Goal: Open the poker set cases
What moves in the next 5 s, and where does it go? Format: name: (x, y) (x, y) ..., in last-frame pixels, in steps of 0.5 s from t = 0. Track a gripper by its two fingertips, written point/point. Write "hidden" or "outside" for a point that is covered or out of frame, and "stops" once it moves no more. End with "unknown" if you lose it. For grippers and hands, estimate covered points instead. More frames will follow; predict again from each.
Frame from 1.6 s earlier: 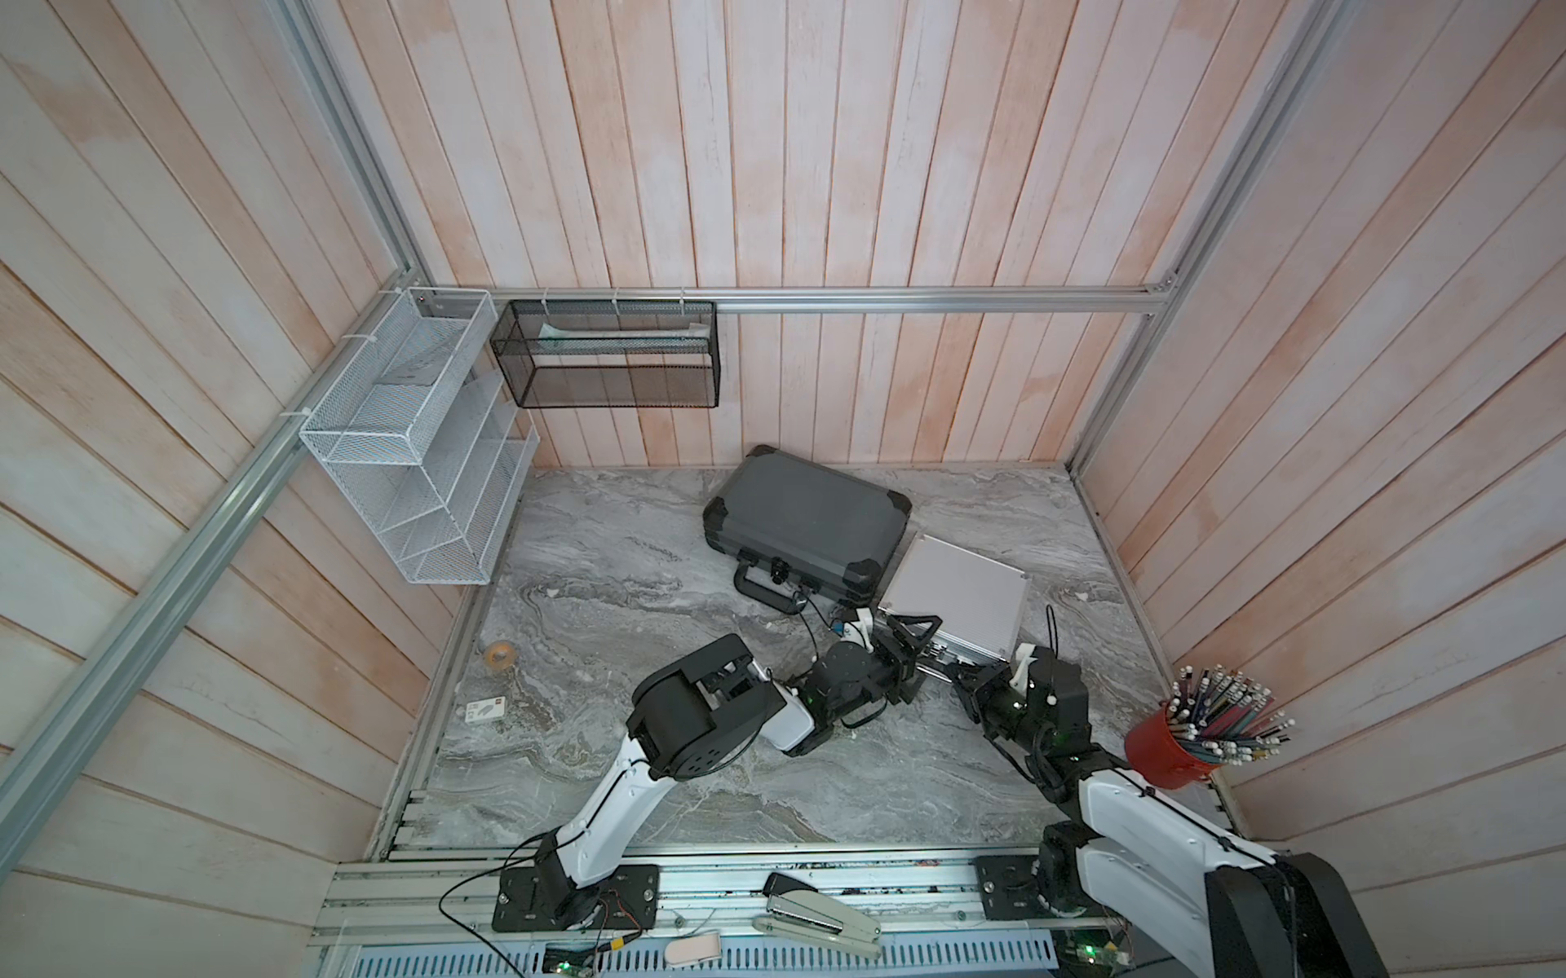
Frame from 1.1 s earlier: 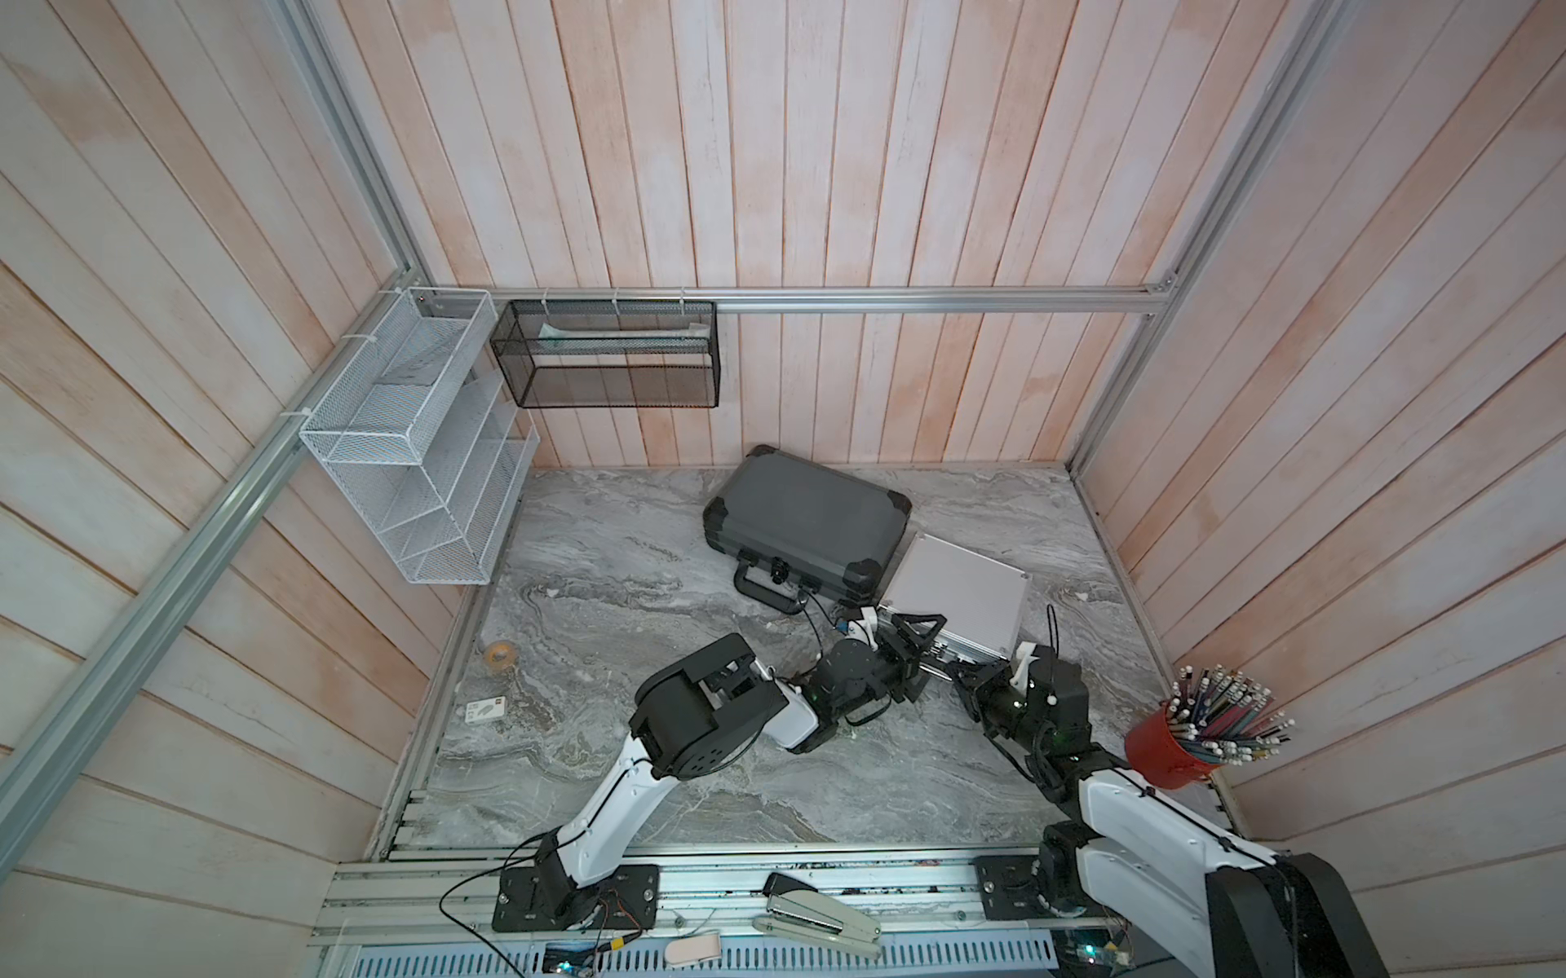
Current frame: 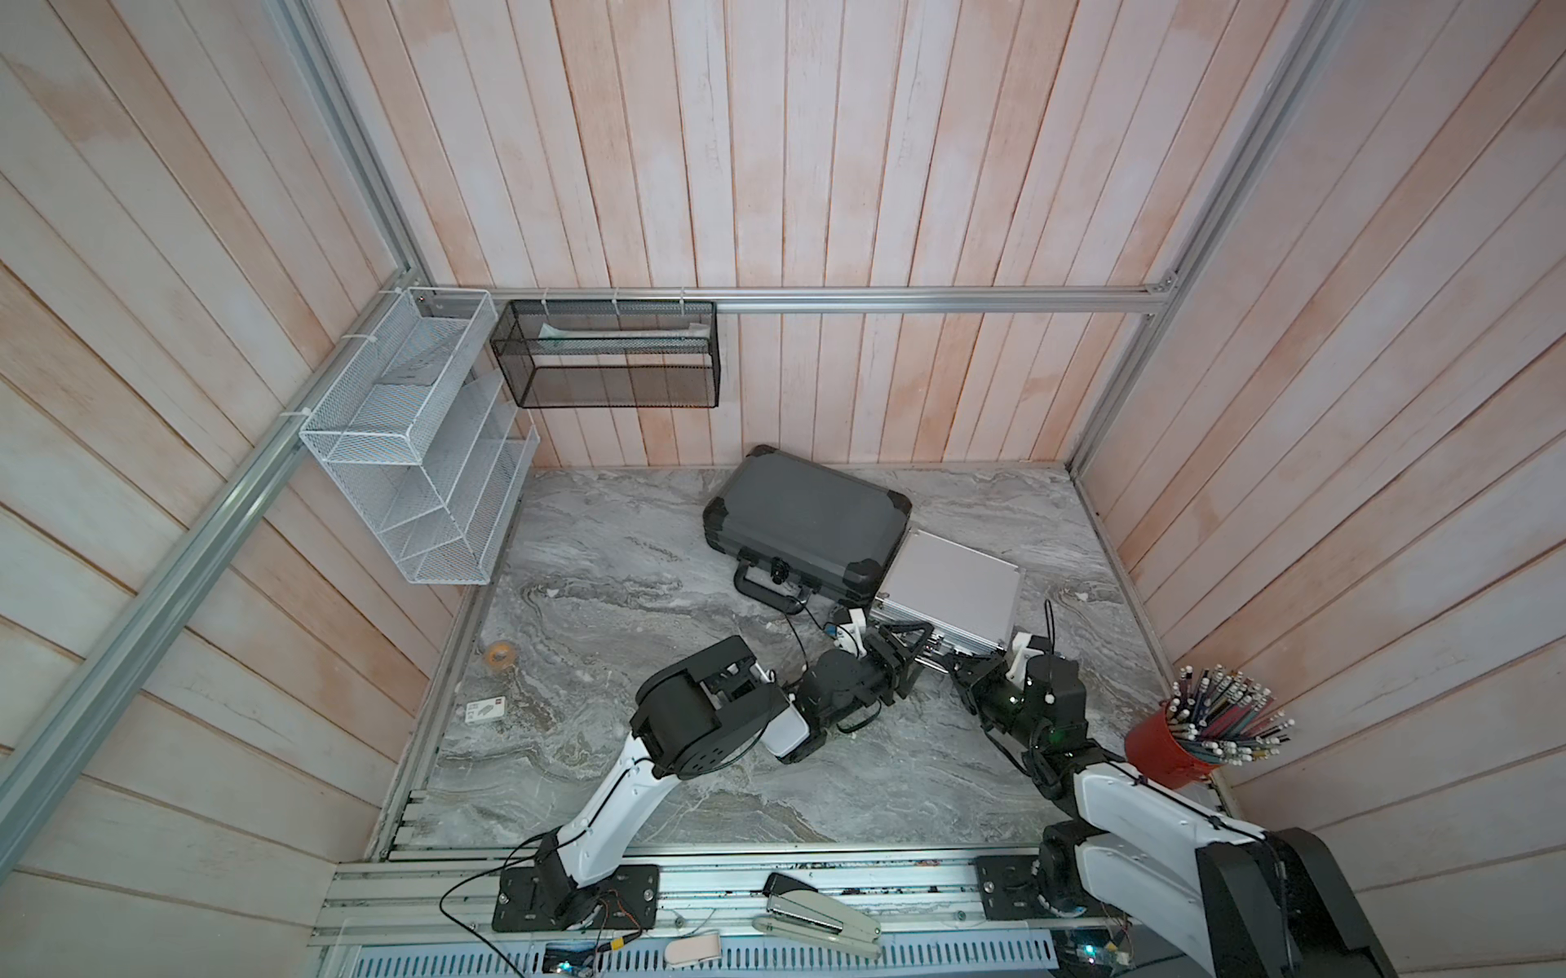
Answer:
robot's left gripper: (927, 651)/(931, 625) (930, 647)/(932, 624) (938, 643)/(941, 623) (937, 643)/(941, 625) (934, 648)/(938, 628) (927, 658)/(933, 636) (925, 660)/(932, 637) (926, 659)/(931, 634) (923, 661)/(925, 630) (895, 676)/(901, 640) (869, 643)/(883, 610)
robot's right gripper: (946, 658)/(948, 663) (948, 654)/(950, 659) (950, 651)/(952, 657) (950, 651)/(953, 657) (948, 657)/(950, 663) (945, 673)/(947, 679) (945, 678)/(946, 684) (944, 678)/(945, 685) (947, 678)/(948, 684) (954, 687)/(956, 693) (962, 682)/(970, 700)

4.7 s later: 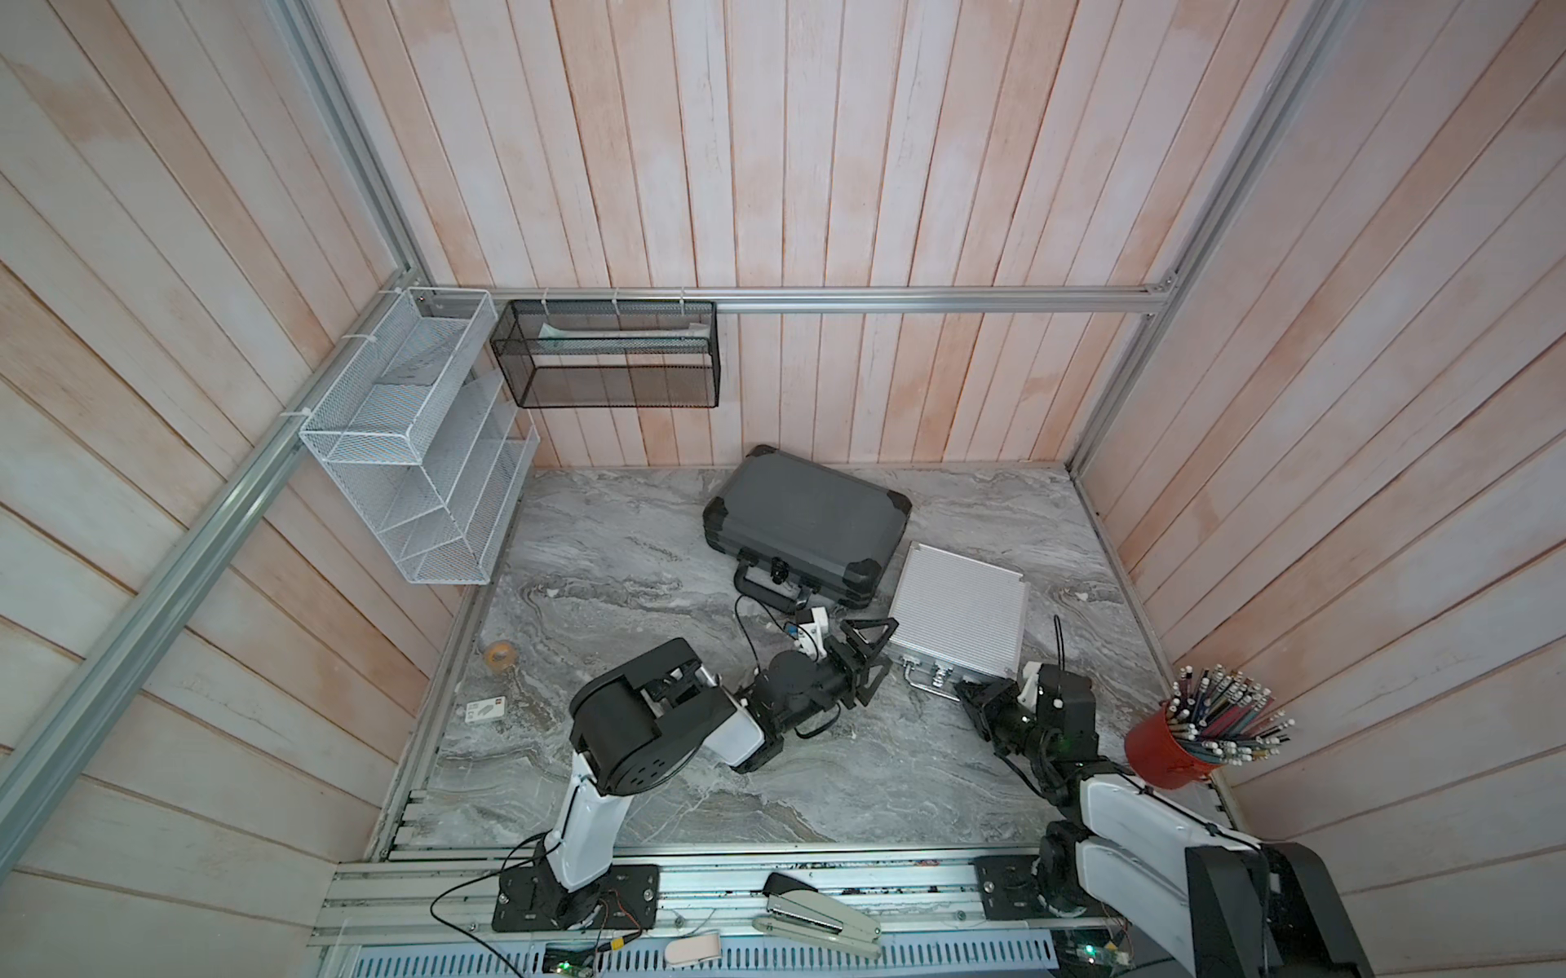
robot's left gripper: (889, 658)/(895, 623) (863, 642)/(881, 610) (864, 613)/(894, 588) (870, 615)/(910, 600) (872, 615)/(913, 609) (874, 621)/(909, 619) (880, 620)/(911, 618) (882, 618)/(911, 616) stops
robot's right gripper: (960, 688)/(962, 694) (964, 678)/(975, 700) (970, 675)/(988, 698) (947, 677)/(969, 696) (950, 668)/(975, 685) (933, 669)/(959, 684) (924, 664)/(950, 677) (915, 661)/(941, 673) (909, 661)/(937, 671) (903, 662)/(933, 670) (890, 671)/(921, 674)

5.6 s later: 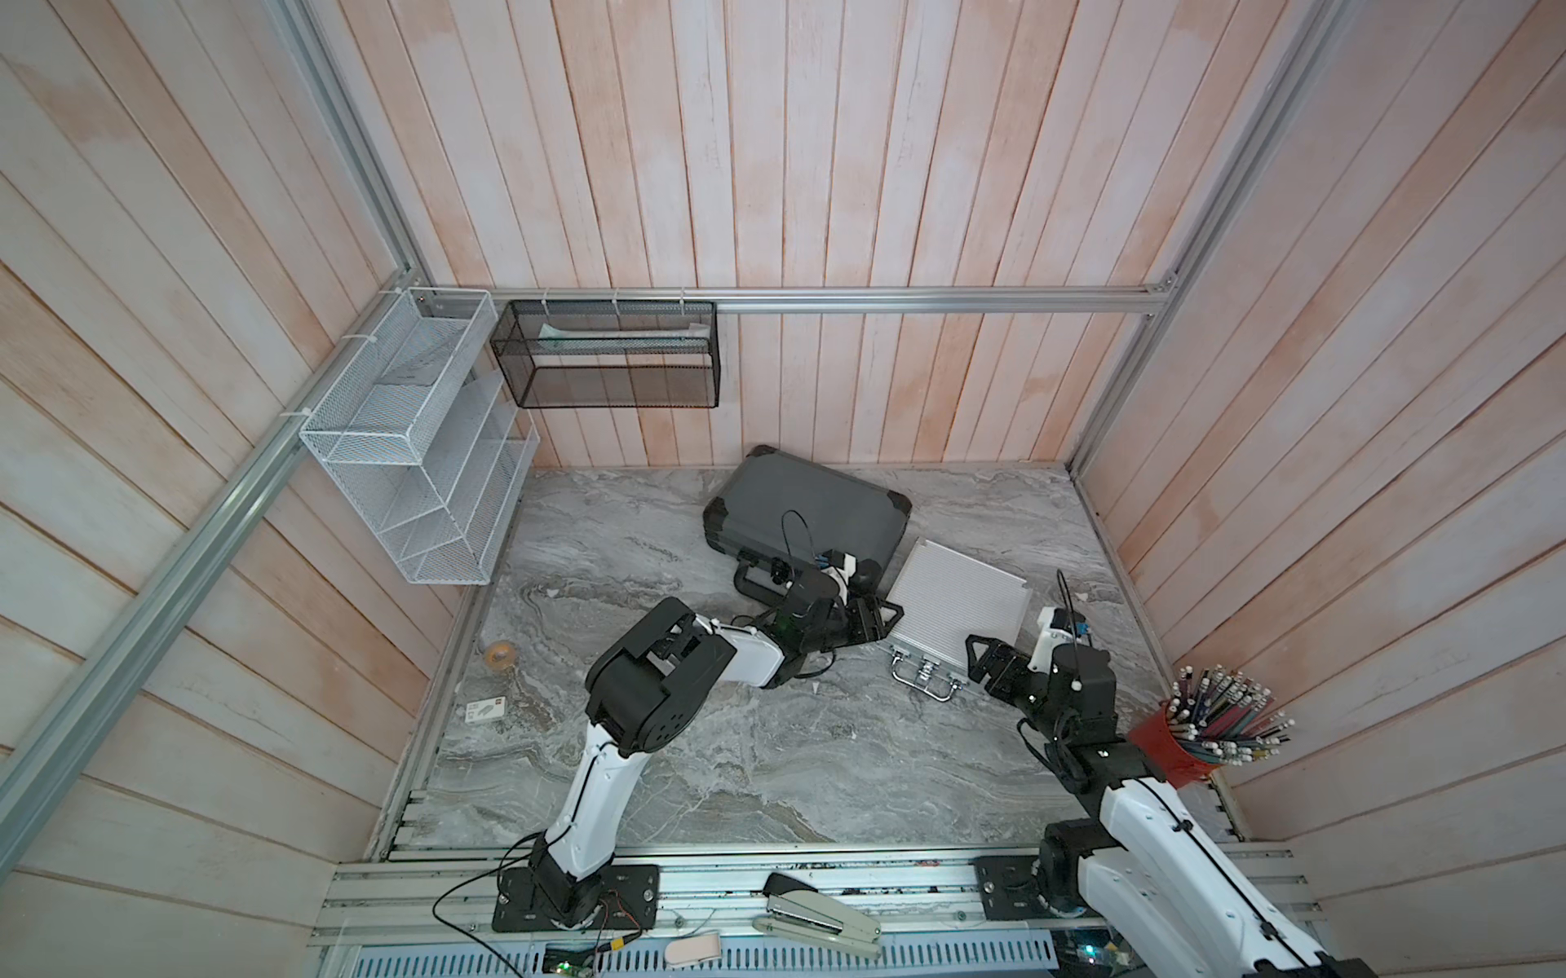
robot's right gripper: (970, 638)/(1010, 659) (1004, 638)/(1050, 670) (1013, 652)/(1052, 687) (993, 653)/(1023, 682) (986, 651)/(1012, 679) (983, 652)/(1008, 679) (991, 644)/(1020, 679) (995, 649)/(1024, 686) (995, 649)/(1020, 680) (994, 646)/(1015, 675) (998, 637)/(1015, 667)

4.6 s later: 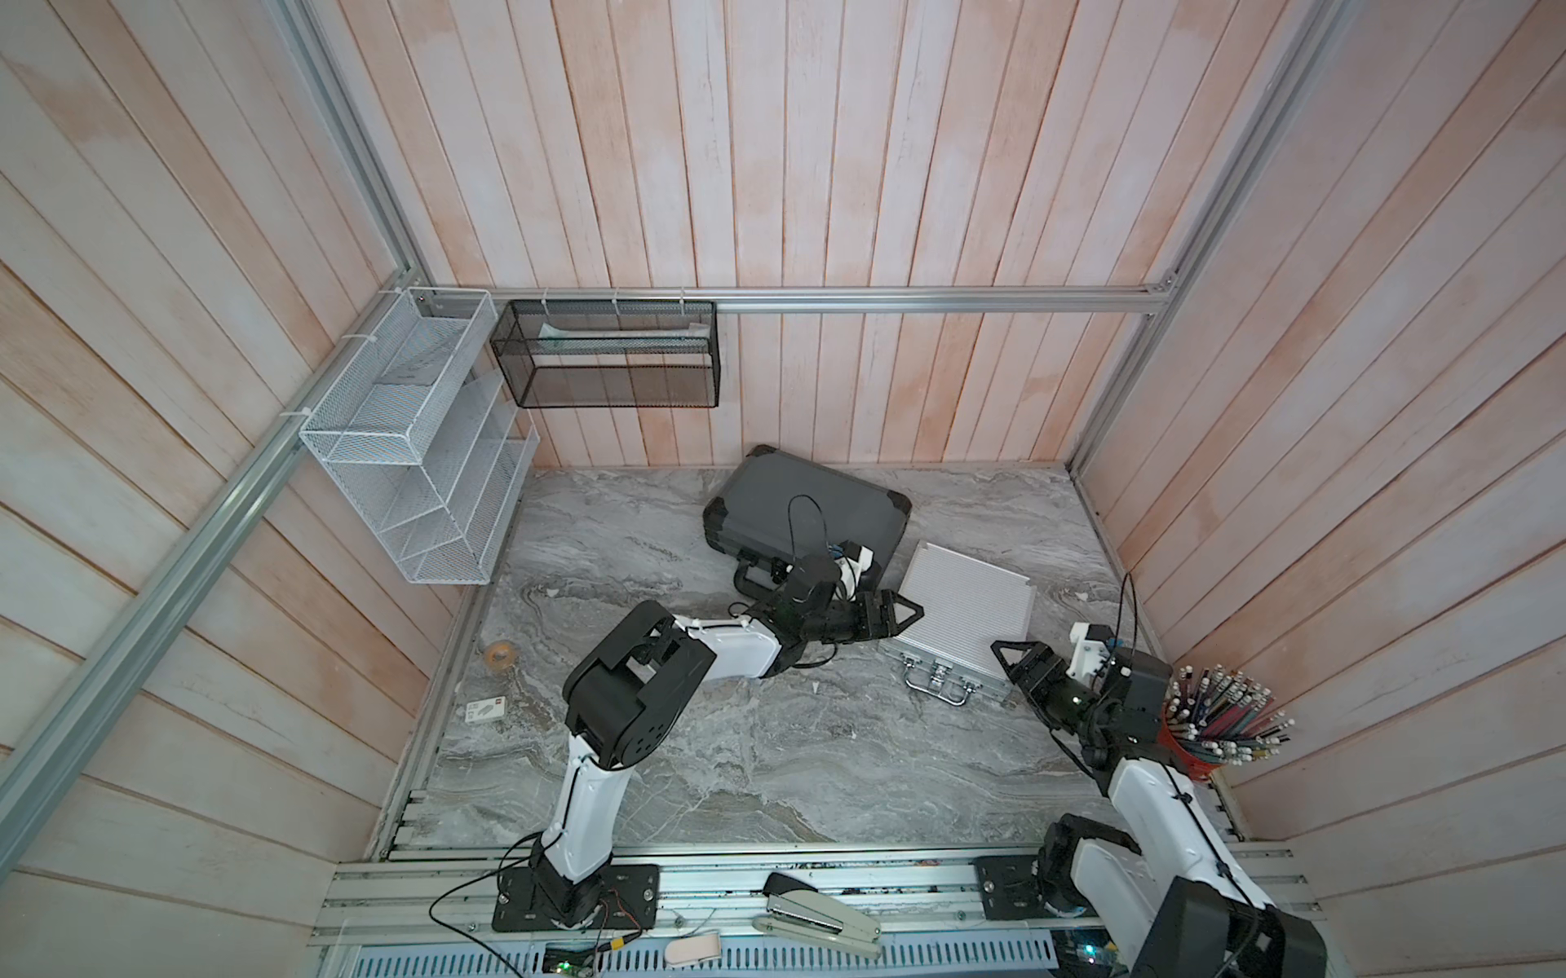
silver poker case: (959, 619) (958, 619) (957, 619) (957, 619) (957, 619) (957, 619) (957, 619) (959, 616) (959, 616) (967, 602) (975, 587)
robot's left gripper: (888, 621)/(924, 614) (884, 618)/(919, 610) (886, 613)/(920, 603) (886, 612)/(918, 600) (888, 609)/(919, 596) (889, 605)/(920, 592) (872, 592)/(905, 584) (835, 603)/(874, 597) (858, 617)/(899, 617) (882, 623)/(916, 626) (889, 627)/(921, 629)
robot's right gripper: (995, 645)/(1015, 674) (998, 636)/(1015, 666) (1002, 637)/(1027, 672) (995, 645)/(1020, 679) (989, 641)/(1011, 674) (986, 638)/(1004, 670) (989, 631)/(1007, 662) (996, 611)/(1014, 639) (1002, 584)/(1024, 610) (1008, 558)/(1033, 584) (1018, 529)/(1044, 554)

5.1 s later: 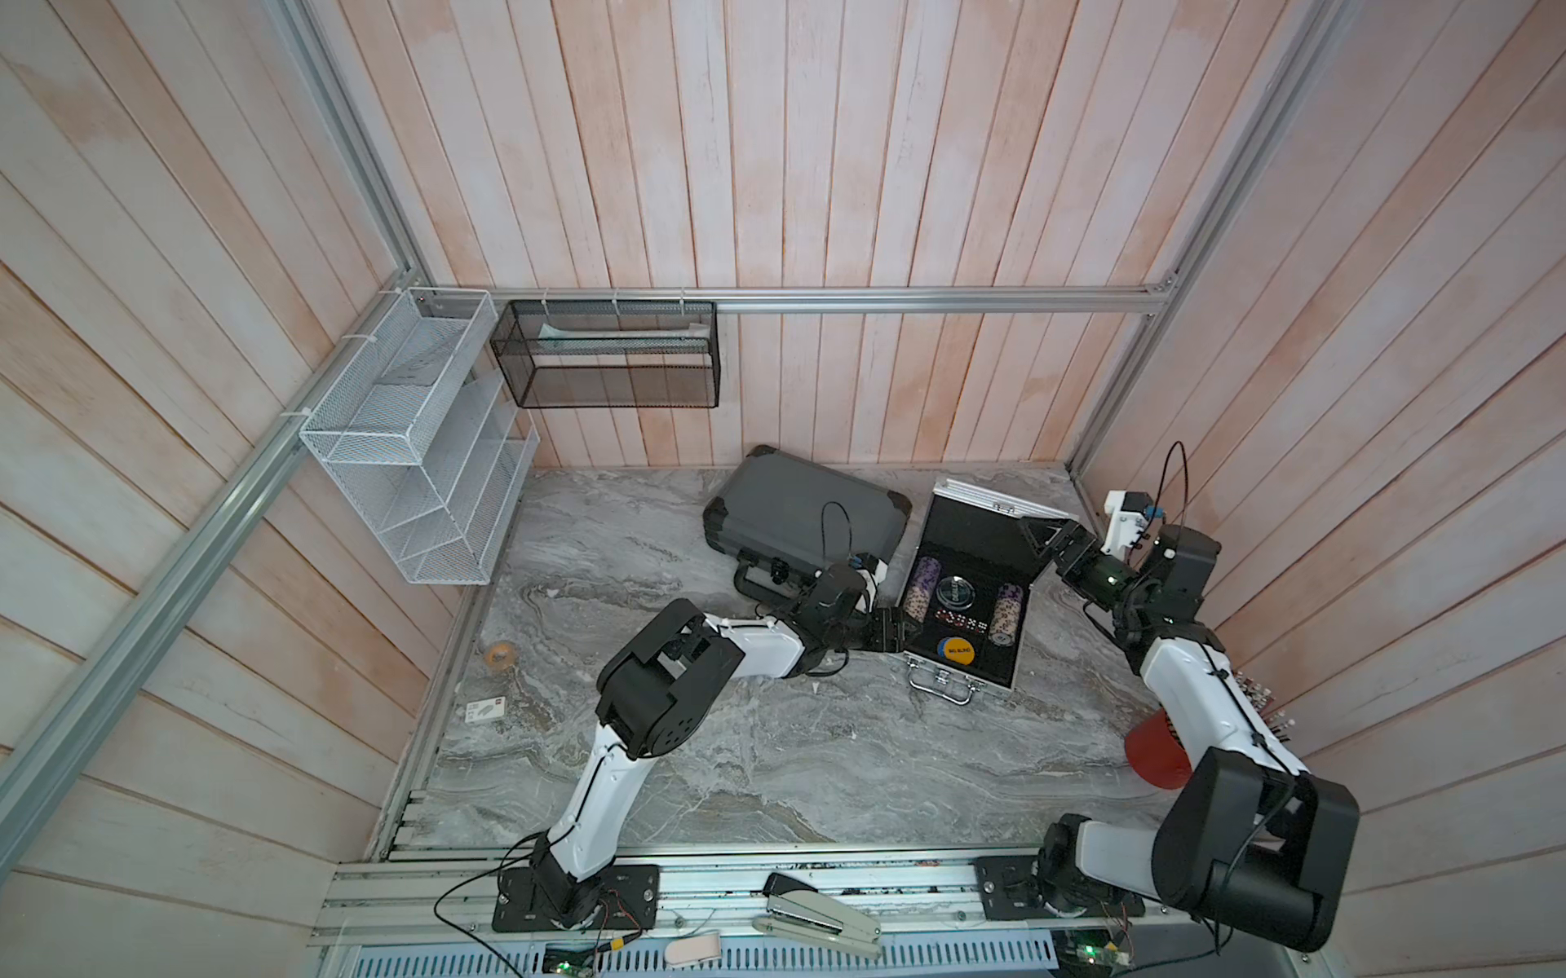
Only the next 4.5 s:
robot's left gripper: (891, 627)/(923, 629) (912, 634)/(943, 636) (927, 638)/(958, 640) (931, 645)/(963, 645) (924, 642)/(966, 645) (882, 626)/(928, 627) (860, 612)/(907, 613) (804, 604)/(852, 602) (741, 589)/(788, 577) (708, 593)/(747, 579)
robot's right gripper: (1021, 521)/(1048, 546) (1033, 485)/(1062, 511) (1041, 463)/(1066, 491) (1049, 445)/(1064, 479) (1052, 437)/(1061, 471) (1049, 440)/(1059, 472) (1038, 466)/(1052, 497) (1014, 487)/(1037, 514) (940, 519)/(968, 540) (880, 555)/(912, 574)

